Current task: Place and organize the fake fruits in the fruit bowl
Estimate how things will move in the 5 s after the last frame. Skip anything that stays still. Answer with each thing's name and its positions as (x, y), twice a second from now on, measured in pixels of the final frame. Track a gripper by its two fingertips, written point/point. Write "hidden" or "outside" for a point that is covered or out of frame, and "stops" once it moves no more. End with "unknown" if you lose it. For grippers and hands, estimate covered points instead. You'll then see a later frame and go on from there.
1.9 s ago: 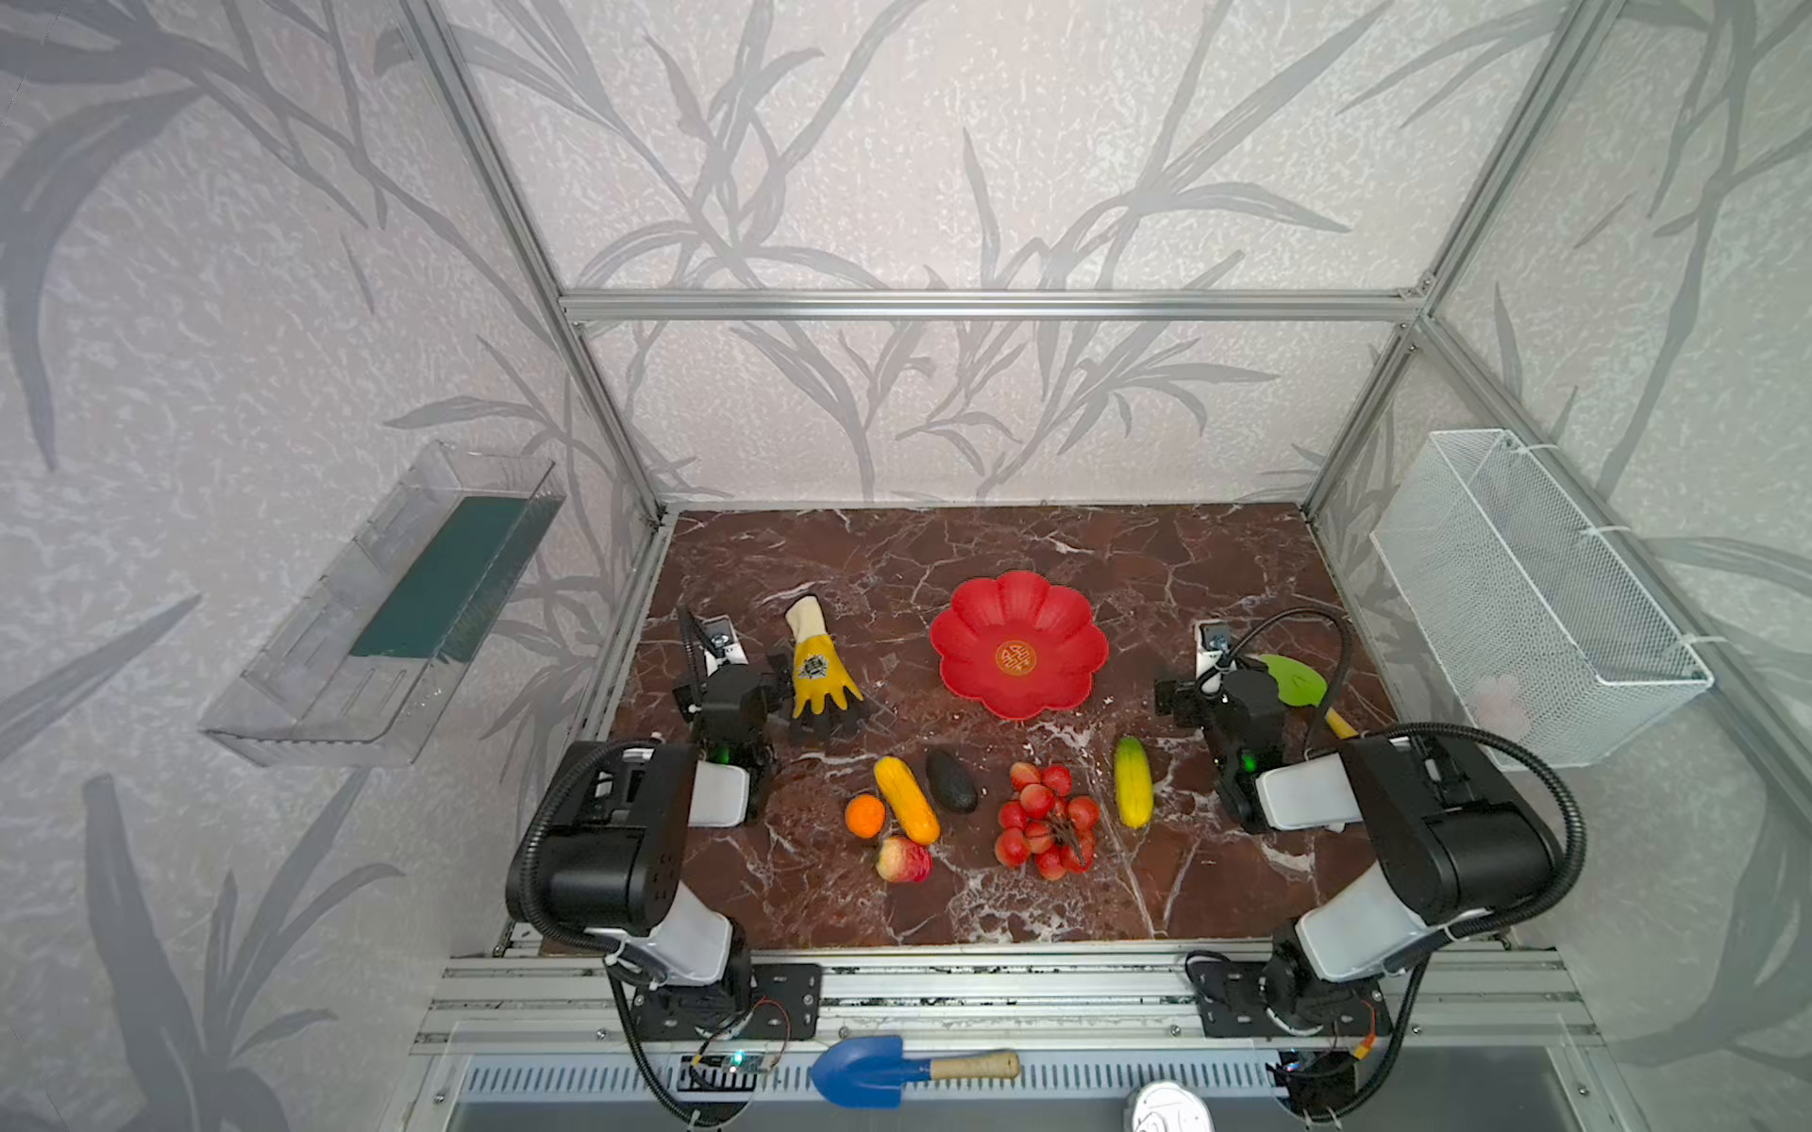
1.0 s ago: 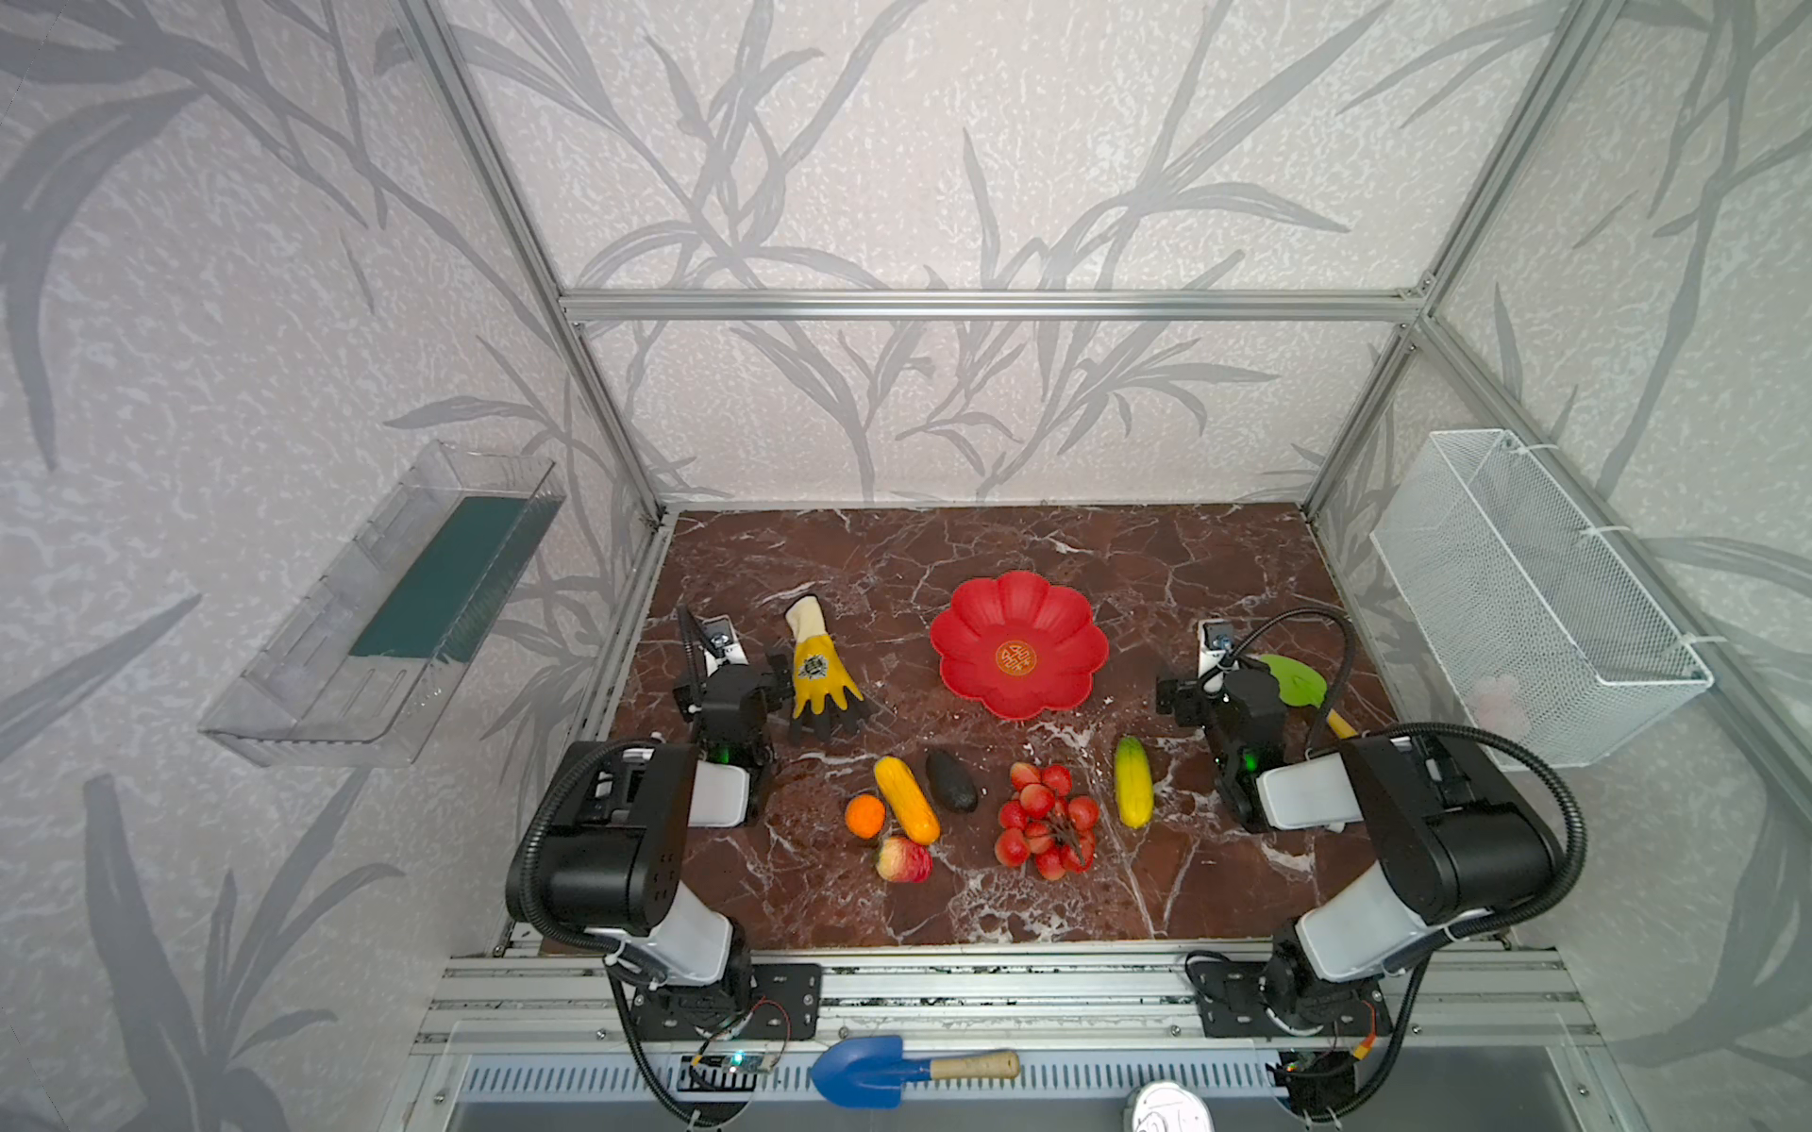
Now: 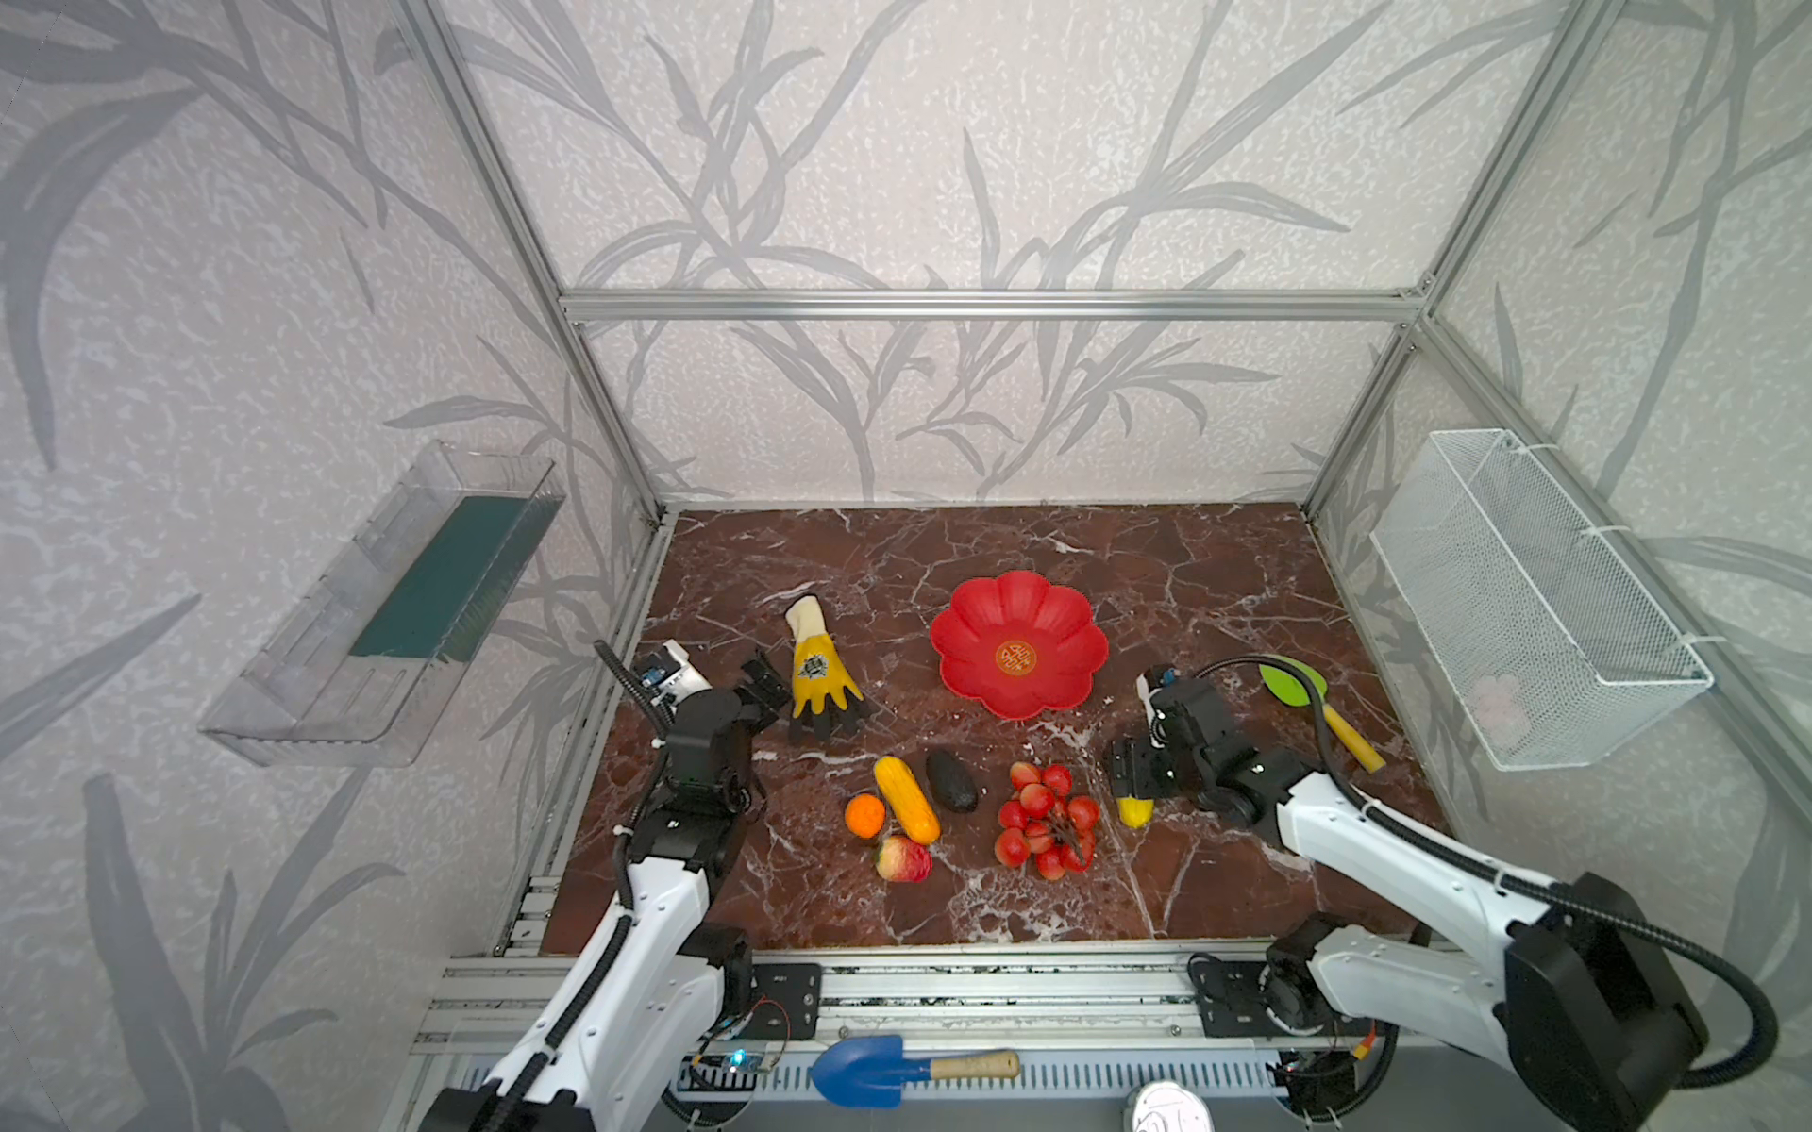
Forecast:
green-yellow cucumber-shaped fruit: (1132, 781) (1130, 753) (1043, 674) (1008, 645) stops
small orange: (864, 815) (864, 815) (864, 815) (864, 815) (868, 810) (886, 744) hidden (982, 665) stops
dark avocado: (951, 778) (951, 778) (951, 778) (951, 778) (951, 778) (951, 778) (951, 778) (951, 778) (951, 778) (958, 769) (990, 728)
left gripper: (759, 659)/(787, 696) (767, 679)/(793, 719) (812, 724)/(833, 759) (856, 764)/(866, 800) (871, 791)/(865, 828) (894, 720)/(888, 762) (968, 652)/(963, 690) (976, 594)/(972, 637) (846, 674)/(856, 721) (783, 720)/(808, 772) (818, 734)/(837, 781)
right gripper: (1115, 744)/(1115, 792) (1113, 736)/(1118, 778) (1028, 659)/(1040, 698) (997, 637)/(1013, 677) (1040, 644)/(1048, 686) (1053, 664)/(1061, 710) (1091, 698)/(1095, 741) (1064, 716)/(1075, 758) (974, 760)/(992, 803) (938, 762)/(956, 799) (971, 715)/(989, 753)

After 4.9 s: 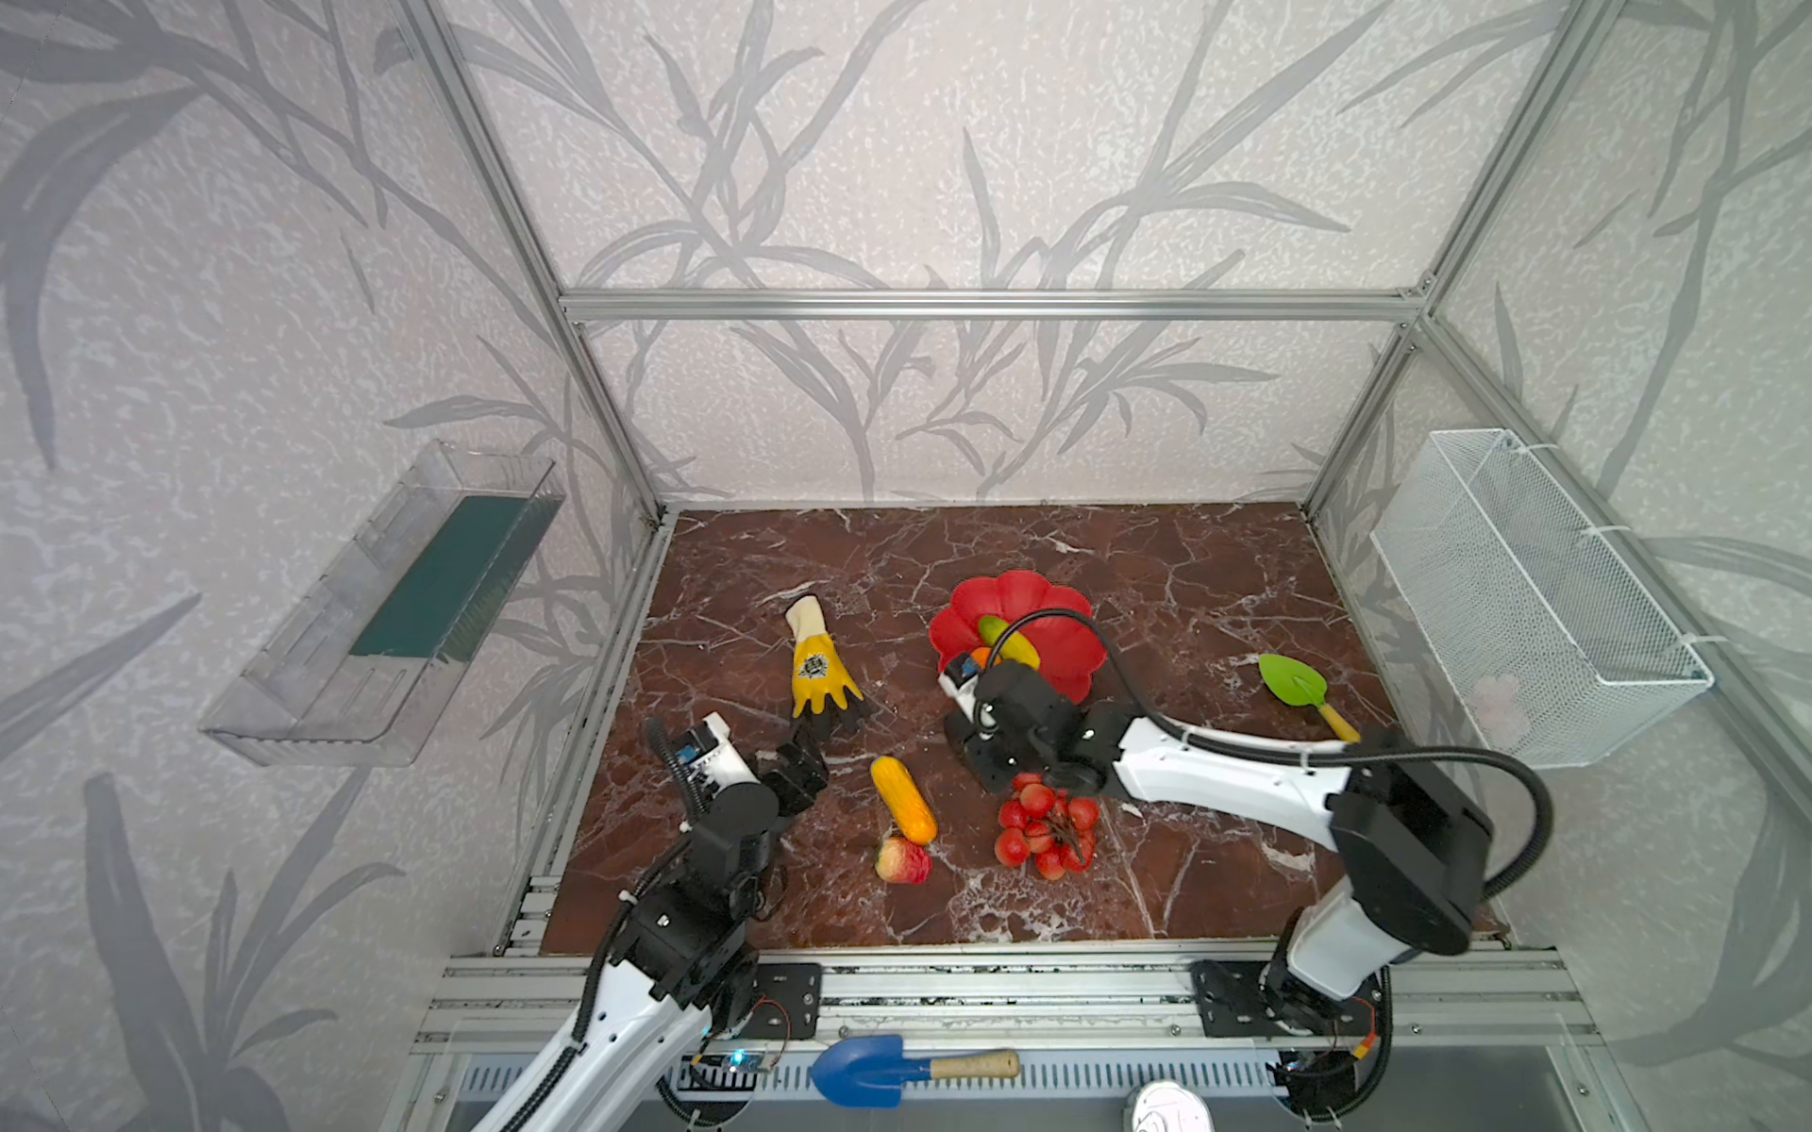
dark avocado: (977, 744) (1025, 681) (1050, 648) stops
long yellow-orange fruit: (903, 798) (903, 798) (903, 798) (930, 790) (973, 711) (1006, 674) (1029, 676) stops
left gripper: (804, 730)/(827, 778) (856, 745)/(866, 789) (893, 756)/(893, 797) (929, 749)/(918, 787) (982, 665)/(968, 707) (1029, 627)/(1016, 671) (1063, 624)/(1052, 668) (979, 626)/(975, 675) (832, 653)/(849, 704) (792, 675)/(823, 722) (787, 682)/(818, 727)
right gripper: (957, 733)/(977, 770) (1010, 666)/(1021, 705) (1039, 621)/(1043, 666) (1073, 641)/(1076, 689) (1100, 661)/(1102, 708) (1113, 675)/(1116, 722) (1122, 689)/(1125, 737) (1064, 731)/(1079, 772) (959, 812)/(985, 852) (894, 855)/(916, 897) (931, 769)/(952, 804)

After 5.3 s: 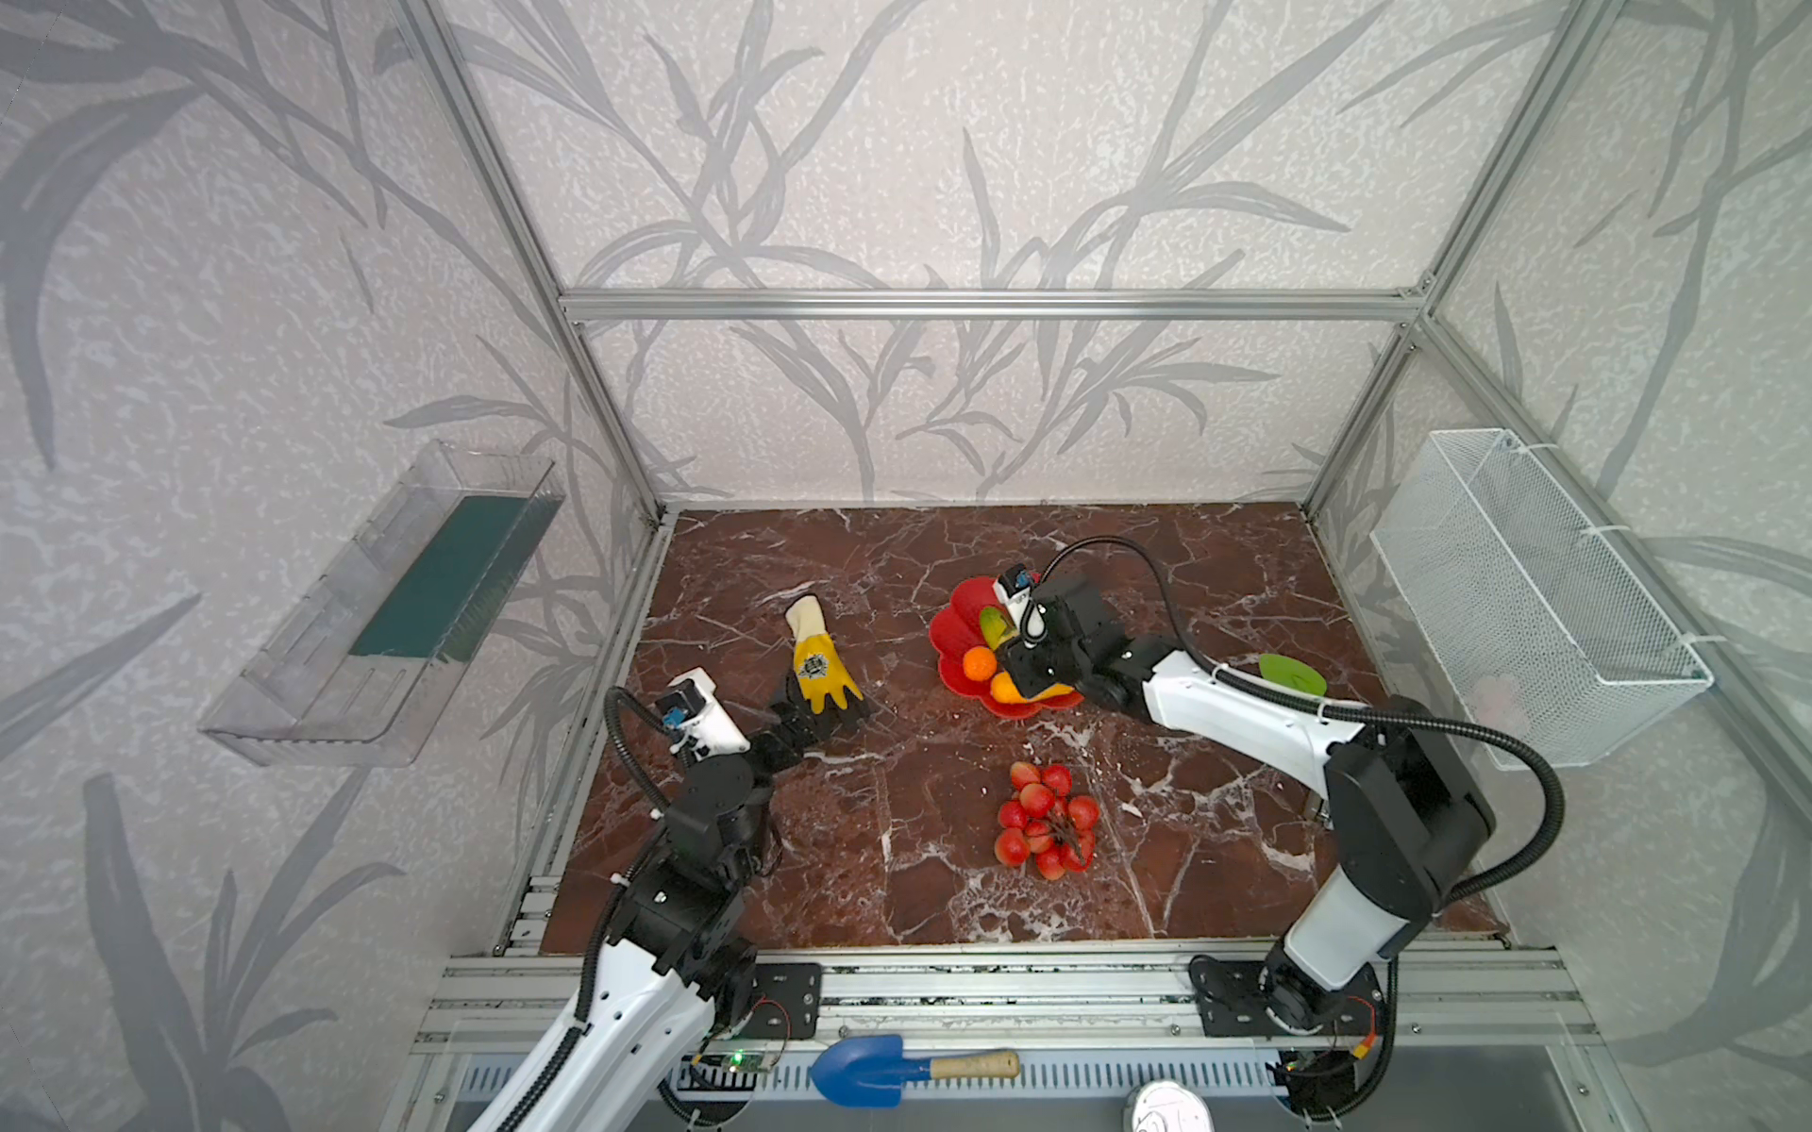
bunch of red berries: (1045, 818) (1045, 818) (1045, 818) (1045, 818) (1048, 822) (1050, 831) (1033, 773) (999, 662) stops
left gripper: (787, 682)/(818, 727) (815, 687)/(832, 737) (909, 715)/(903, 769) (1024, 797)/(1021, 841) (1067, 828)/(1054, 878) (1067, 818)/(1056, 864) (1027, 721)/(1027, 765) (1007, 647)/(1009, 687) (983, 630)/(983, 669) (909, 625)/(909, 664) (779, 693)/(782, 729)
right gripper: (1002, 657)/(1022, 691) (1009, 603)/(1023, 638) (1031, 613)/(1042, 654) (1103, 654)/(1103, 698) (1110, 654)/(1110, 696) (1110, 656)/(1110, 696) (1111, 657)/(1111, 697) (1116, 660)/(1119, 701) (1127, 663)/(1132, 703) (1146, 669)/(1148, 708) (1172, 695)/(1172, 730)

